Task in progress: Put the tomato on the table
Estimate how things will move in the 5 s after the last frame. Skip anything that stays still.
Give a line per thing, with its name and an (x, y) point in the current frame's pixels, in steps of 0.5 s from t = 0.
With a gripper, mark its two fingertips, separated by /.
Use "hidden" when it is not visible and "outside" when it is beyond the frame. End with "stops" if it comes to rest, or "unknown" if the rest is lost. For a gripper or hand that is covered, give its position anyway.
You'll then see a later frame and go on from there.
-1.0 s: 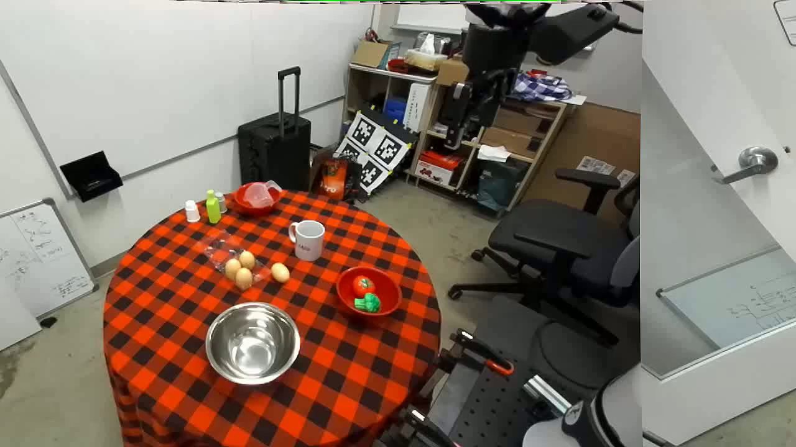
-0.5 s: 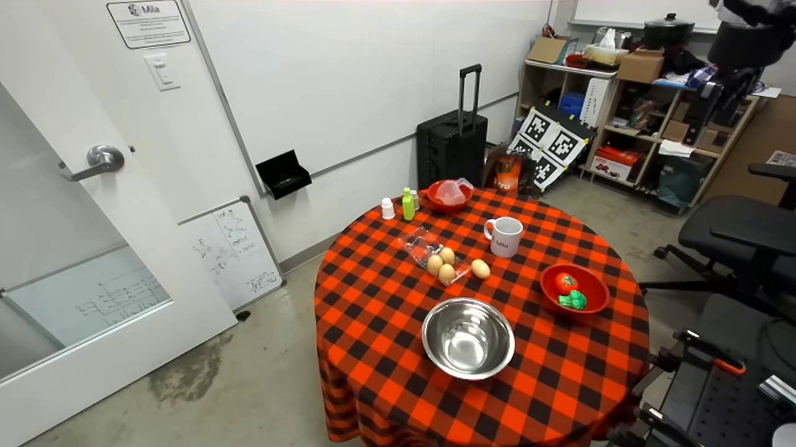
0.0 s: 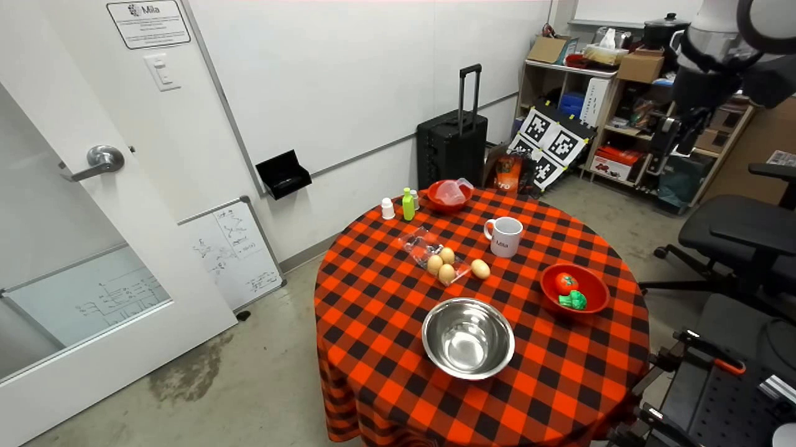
gripper: (679, 153)/(651, 172) (631, 213)/(605, 227) (608, 248)/(580, 259) (597, 267)/(567, 275) (591, 281)/(560, 288) (585, 286)/(555, 293) (586, 286)/(553, 290) (587, 287)/(554, 290) (590, 288)/(556, 291) (583, 288)/(554, 291) (575, 287)/(553, 290)

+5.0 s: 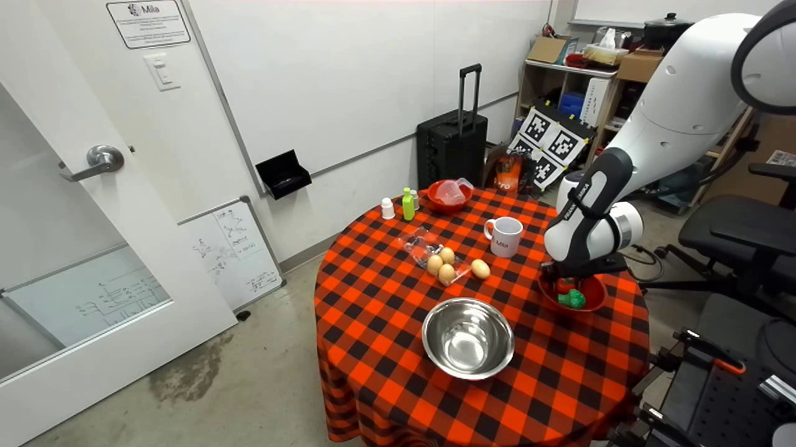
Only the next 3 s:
red tomato: (565, 284) (560, 282) (557, 272) (537, 279) (525, 285) (519, 290) (514, 294)
gripper: (575, 287)/(553, 290) (568, 282)/(547, 286) (566, 268)/(546, 276) (537, 273)/(522, 285) (528, 289)/(516, 301) (519, 294)/(506, 307) (522, 280)/(503, 298)

